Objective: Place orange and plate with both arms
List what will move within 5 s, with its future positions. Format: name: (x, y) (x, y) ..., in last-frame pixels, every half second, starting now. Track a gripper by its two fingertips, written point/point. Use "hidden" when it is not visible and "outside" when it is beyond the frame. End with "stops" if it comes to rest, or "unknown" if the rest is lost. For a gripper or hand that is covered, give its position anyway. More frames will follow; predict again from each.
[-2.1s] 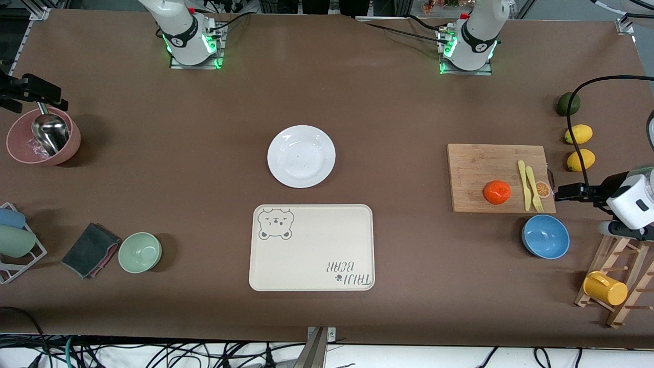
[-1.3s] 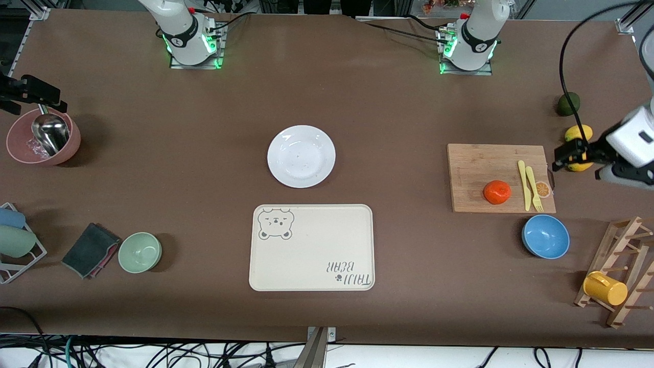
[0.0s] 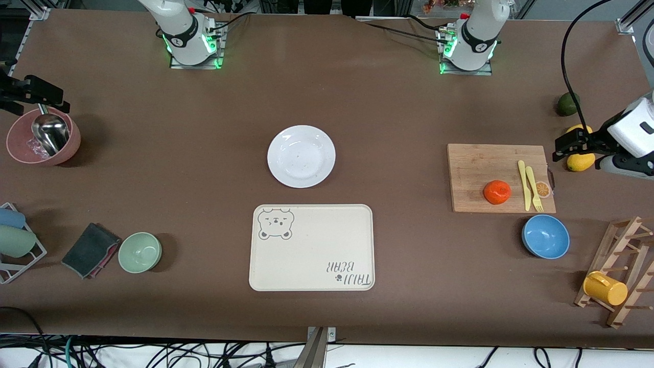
robot's left gripper: (555, 158)/(594, 165) (556, 156)/(595, 163) (556, 153)/(596, 160) (557, 153)/(596, 160) (557, 153)/(596, 160) (555, 154)/(593, 161) (506, 179)/(537, 186) (485, 190)/(512, 197) (482, 191)/(509, 198) (484, 191)/(511, 197) (489, 192)/(515, 198)

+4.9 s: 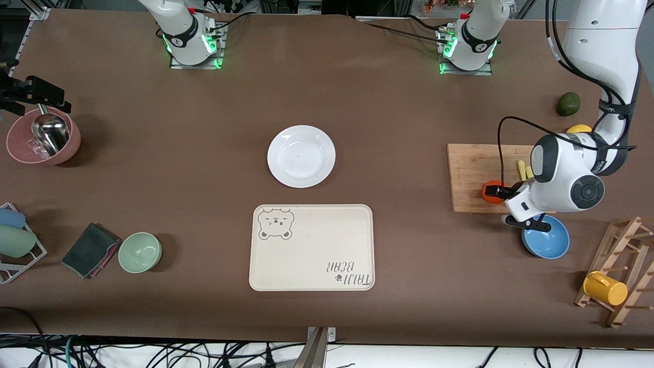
orange: (497, 192) (497, 192) (496, 193) (495, 193) (492, 193) (454, 189) hidden hidden hidden hidden hidden
robot's left gripper: (488, 192)/(515, 198) (488, 188)/(514, 194) (483, 186)/(509, 190) (480, 187)/(504, 192) (479, 189)/(498, 193) (433, 184)/(454, 187) (341, 160)/(362, 159) (290, 141)/(310, 139) (288, 145)/(311, 142) (300, 157)/(327, 151) (376, 175)/(407, 172)

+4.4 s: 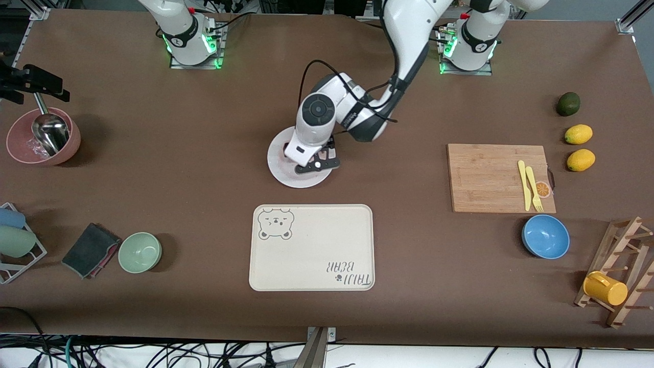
robot's left gripper: (294, 154)/(321, 149) (353, 171)/(384, 167) (476, 188)/(508, 189) (510, 189)/(544, 189) (534, 159)/(571, 158) (541, 140)/(580, 144) (539, 132)/(577, 137) (532, 132)/(570, 138) stops
robot's right gripper: (24, 100)/(66, 97) (22, 100)/(64, 98) (32, 103)/(74, 100) (90, 116)/(122, 108) (157, 127)/(178, 118) (200, 137)/(216, 128) (232, 149)/(243, 139) (250, 153)/(262, 145) (262, 154)/(271, 149) (268, 157)/(276, 152) (274, 157)/(279, 153)

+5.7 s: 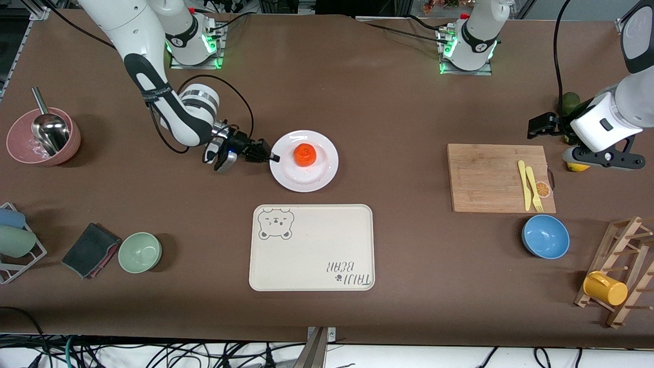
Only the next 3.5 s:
orange: (305, 154) (305, 191) (308, 226) (308, 241) stops
white plate: (304, 160) (304, 199) (306, 233) (307, 248) stops
robot's right gripper: (279, 160)/(279, 160) (277, 193)/(277, 192) (280, 226)/(280, 226) (281, 240)/(282, 240) (279, 240)/(283, 241) (253, 249)/(267, 246) (153, 203)/(177, 193) (53, 114)/(97, 109)

